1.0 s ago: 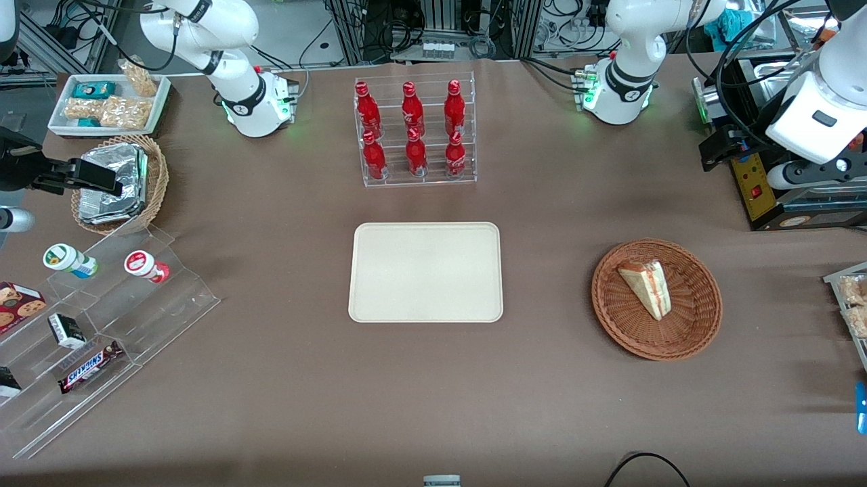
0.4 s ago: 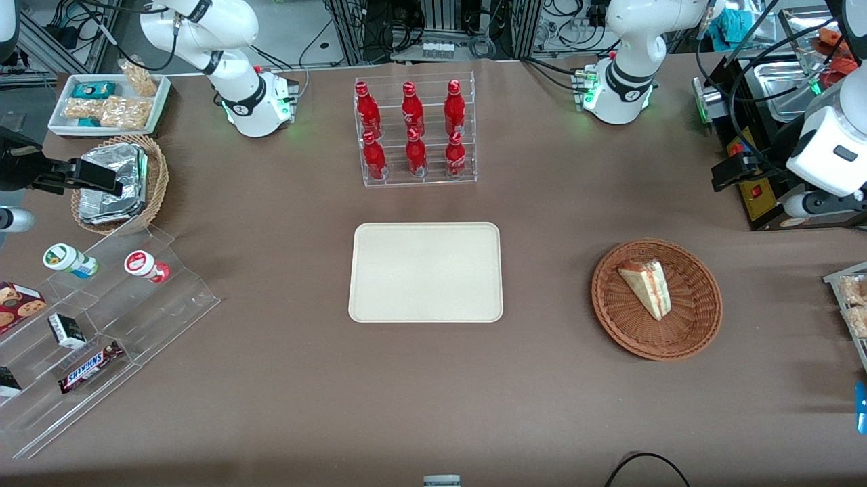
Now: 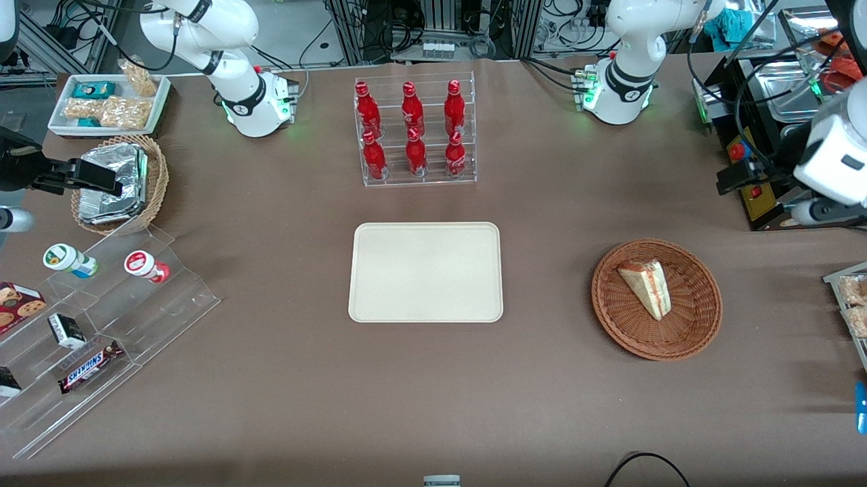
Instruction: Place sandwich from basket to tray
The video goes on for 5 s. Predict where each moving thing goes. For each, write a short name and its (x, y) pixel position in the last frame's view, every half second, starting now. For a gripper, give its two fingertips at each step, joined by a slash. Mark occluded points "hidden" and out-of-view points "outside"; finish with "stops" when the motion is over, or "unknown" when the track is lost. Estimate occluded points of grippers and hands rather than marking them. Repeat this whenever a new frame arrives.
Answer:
triangular sandwich: (648, 287) (648, 287) (648, 287) (648, 287) (648, 287) (648, 287) (640, 289) (617, 291) (486, 266) (423, 262) (423, 259)
gripper: (721, 190)/(776, 180) (701, 230)/(748, 220) (670, 267)/(710, 256) (652, 286)/(685, 269) (637, 294)/(666, 276) (631, 292)/(659, 275) (639, 288)/(650, 282) (611, 280)/(618, 277) (478, 248)/(485, 247) (418, 246)/(425, 246) (408, 249)/(438, 251)

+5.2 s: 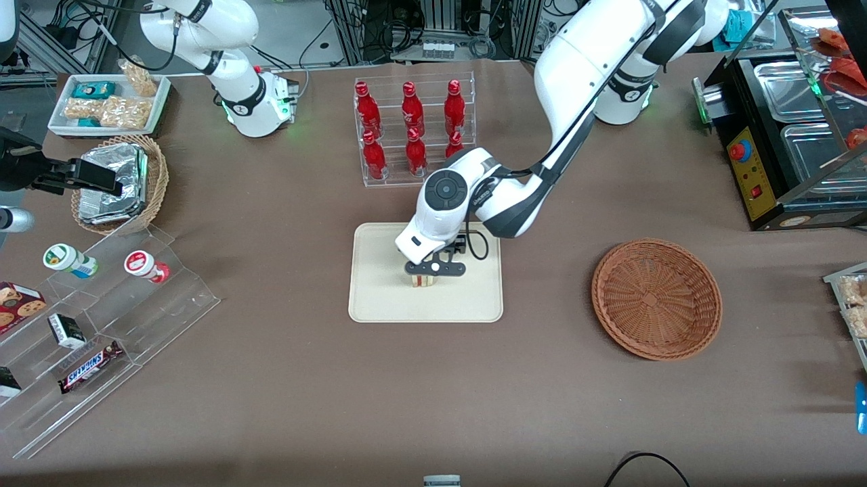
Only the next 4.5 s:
gripper: (411, 253)/(447, 254) (472, 243)/(515, 238) (595, 198)/(647, 189) (678, 188)/(733, 180) (703, 148)/(761, 135) (710, 146)/(771, 137) (722, 138)/(780, 129) (717, 147)/(776, 139) stops

